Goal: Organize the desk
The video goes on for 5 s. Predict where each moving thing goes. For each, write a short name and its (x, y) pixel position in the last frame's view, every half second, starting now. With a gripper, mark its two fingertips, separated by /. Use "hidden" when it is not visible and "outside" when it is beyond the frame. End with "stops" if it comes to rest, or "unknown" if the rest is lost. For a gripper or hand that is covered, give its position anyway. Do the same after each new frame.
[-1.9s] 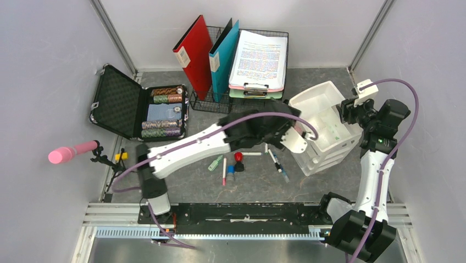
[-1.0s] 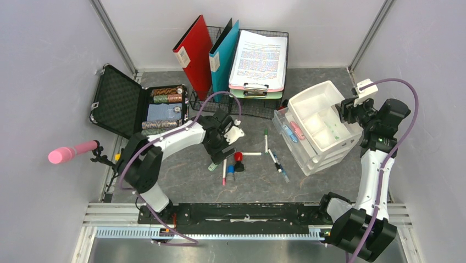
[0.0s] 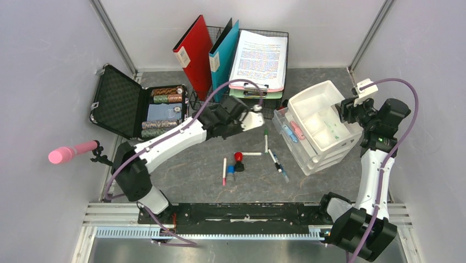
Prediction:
clear upper drawer: (309, 131) (309, 131) (309, 131) (309, 131) (309, 131) (316, 128) (322, 125) stops
robot's left gripper: (229, 126)/(230, 131) (284, 123)/(282, 128) (300, 127)/(296, 132) (303, 122)/(293, 136) (268, 113)/(274, 136) (278, 126)/(289, 143) (291, 123)/(303, 138) (273, 128)/(285, 145) (247, 133)/(256, 153) (274, 135)/(287, 140) (289, 137)/(296, 133)

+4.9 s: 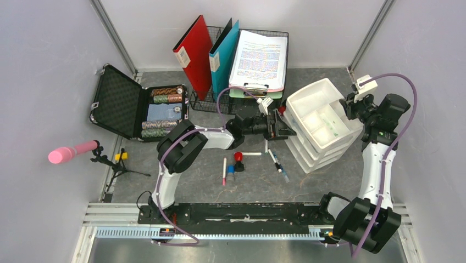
white drawer organizer: (322, 125) (322, 125) (322, 125) (322, 125) (322, 125) (322, 125) (322, 125) (322, 125) (323, 123) (329, 123) (333, 124)
clear upper drawer: (322, 124) (322, 124) (322, 124) (322, 124) (322, 124) (322, 124) (322, 124) (322, 123) (324, 121) (330, 121) (333, 123)
clear lower drawer: (314, 138) (314, 138) (314, 138) (314, 138) (314, 138) (307, 139) (301, 141) (301, 140) (302, 137) (308, 136) (311, 137)
robot's left gripper: (288, 137)/(296, 133) (291, 138)/(297, 132) (296, 139)/(300, 133) (300, 144)/(302, 137) (297, 145)/(299, 139) (287, 149)/(291, 145) (281, 148)/(287, 148) (270, 143)/(281, 148) (246, 136)/(257, 151) (241, 134)/(251, 152) (242, 138)/(248, 156)
robot's right gripper: (340, 100)/(342, 99) (340, 100)/(342, 99) (340, 100)/(342, 99) (340, 100)/(342, 99) (340, 100)/(342, 99) (340, 100)/(342, 99) (340, 100)/(342, 99) (341, 100)/(343, 99) (345, 100)/(347, 99) (354, 101)/(357, 100) (358, 102)/(360, 101)

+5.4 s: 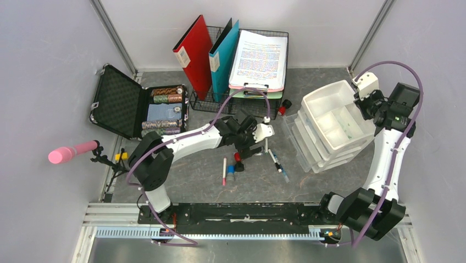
robot's left gripper: (245, 137)/(251, 156) (247, 142)/(250, 160) (252, 144)/(253, 155) (254, 144)/(253, 147) (256, 137)/(255, 139) (287, 137)/(286, 138) (305, 143)/(304, 144) (312, 140)/(306, 146) (306, 128)/(295, 147) (265, 142)/(266, 163) (257, 139)/(269, 151)

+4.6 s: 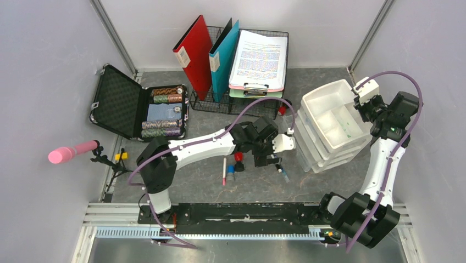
green-capped marker: hidden hidden (267, 141) hidden (255, 140) (256, 142) (256, 143) hidden hidden hidden hidden
robot's left gripper: (266, 142)/(268, 163) (257, 138)/(269, 150) (258, 134)/(271, 142) (258, 138)/(262, 141) (253, 135)/(253, 135) (269, 127)/(269, 128) (262, 132)/(262, 149) (255, 137)/(255, 148) (254, 145)/(254, 145) (265, 123)/(265, 123) (295, 127)/(295, 127)
robot's right gripper: (356, 103)/(358, 102) (356, 104)/(358, 102) (355, 103)/(358, 102) (355, 103)/(358, 102) (355, 103)/(358, 102) (355, 103)/(357, 102) (355, 103)/(357, 102) (355, 103)/(357, 102) (352, 104)/(364, 96) (344, 105)/(363, 95) (342, 105)/(362, 94)

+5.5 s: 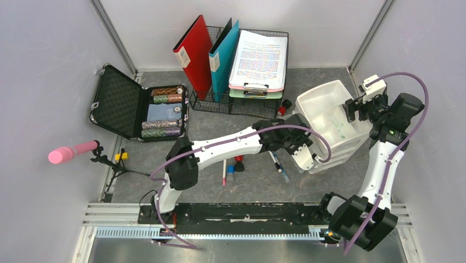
black-capped marker: (275, 161) (275, 161) hidden hidden hidden hidden hidden hidden hidden (288, 129) (300, 135)
robot's left gripper: (298, 131)/(292, 137) (278, 130)/(270, 148) (271, 161)/(263, 177) (280, 162)/(271, 176) (282, 165)/(270, 176) (281, 166)/(268, 175) (273, 166)/(261, 173) (264, 170)/(261, 172) (263, 162)/(261, 163) (291, 137)/(289, 139) (308, 135)/(296, 143)

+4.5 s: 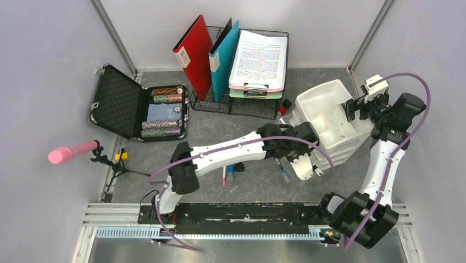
black-capped marker: (288, 129) (301, 135) stops
robot's left gripper: (294, 137)/(292, 139) (308, 134)/(296, 143) (272, 138)/(261, 155) (217, 134)/(225, 152) (215, 144)/(226, 155) (214, 150)/(225, 161) (215, 152)/(226, 162) (216, 153)/(227, 163) (216, 153)/(226, 162) (211, 153)/(220, 162) (209, 148)/(216, 163)

